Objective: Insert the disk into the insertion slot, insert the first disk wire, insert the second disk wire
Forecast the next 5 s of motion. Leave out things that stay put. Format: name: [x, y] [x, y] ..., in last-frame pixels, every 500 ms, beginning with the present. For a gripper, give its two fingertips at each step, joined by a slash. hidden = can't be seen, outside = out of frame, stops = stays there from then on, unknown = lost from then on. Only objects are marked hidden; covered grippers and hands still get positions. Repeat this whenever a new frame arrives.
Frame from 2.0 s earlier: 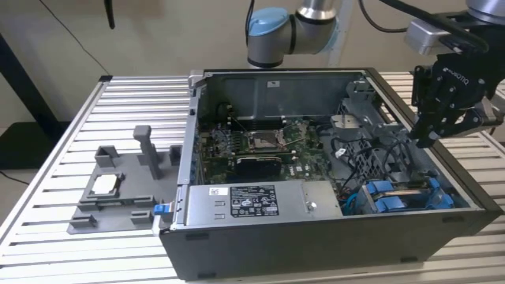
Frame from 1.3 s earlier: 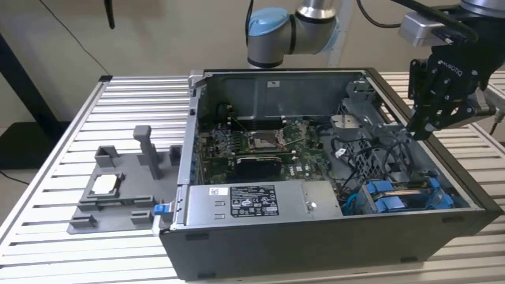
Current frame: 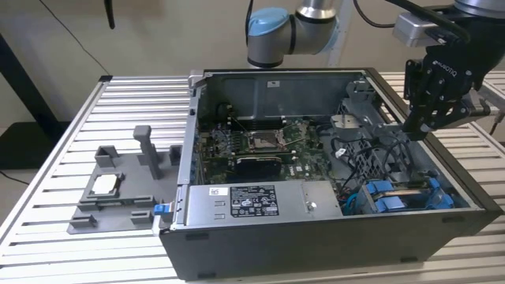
gripper: [408, 131]/[414, 139] [403, 132]/[409, 139] [396, 132]/[402, 140] [389, 132]/[395, 140] [384, 133]/[390, 141] [380, 134]/[386, 141] [377, 132]/[383, 139] [380, 131]/[386, 139] [378, 131]/[384, 138] [375, 131]/[380, 138] [371, 132]/[377, 140]

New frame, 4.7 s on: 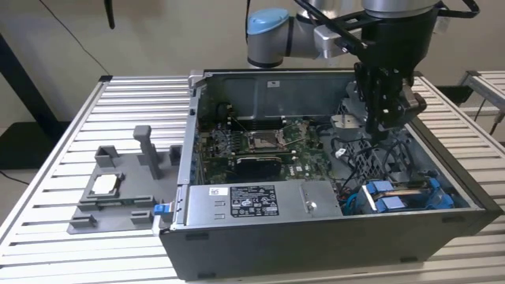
gripper: [372, 132]/[378, 139] [370, 133]/[376, 140] [368, 134]/[374, 141] [365, 135]/[372, 142] [364, 135]/[370, 142] [365, 137]/[371, 143] [365, 138]/[371, 145] [366, 138]/[372, 145] stops

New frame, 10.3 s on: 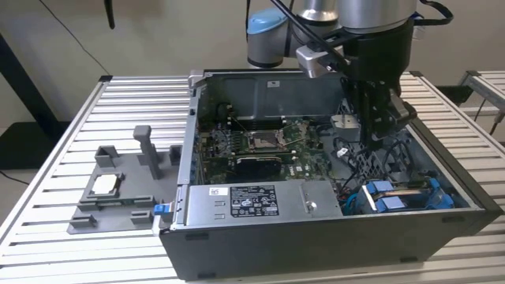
black disk cable: [359, 157] [359, 157] [359, 157] [358, 157] [358, 157] [357, 157] [357, 157] [358, 157] [359, 159] [361, 163] [363, 167]
gripper: [368, 142]/[373, 148] [368, 143]/[373, 148] [368, 142]/[373, 147] [367, 142]/[372, 147] [365, 141]/[370, 146] [365, 141]/[370, 146] [365, 141]/[370, 146] [366, 143]/[368, 145] [367, 144]/[369, 146] [369, 149]/[371, 152] [374, 159]/[376, 161]

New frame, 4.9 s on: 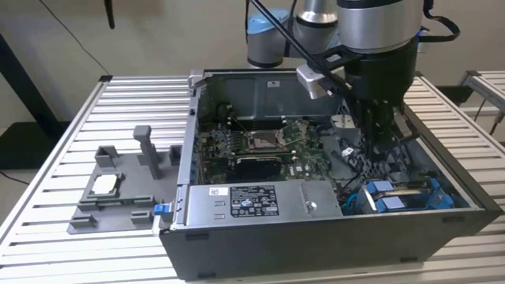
black disk cable: [363, 166] [365, 171] [366, 176] [367, 178] [368, 178] stops
gripper: [373, 157]/[375, 159] [379, 166]/[382, 169] [382, 168]/[384, 171] [382, 165]/[384, 168] [387, 169]/[390, 172] [392, 169]/[395, 172] [395, 170]/[397, 173] [396, 171]/[398, 175] stops

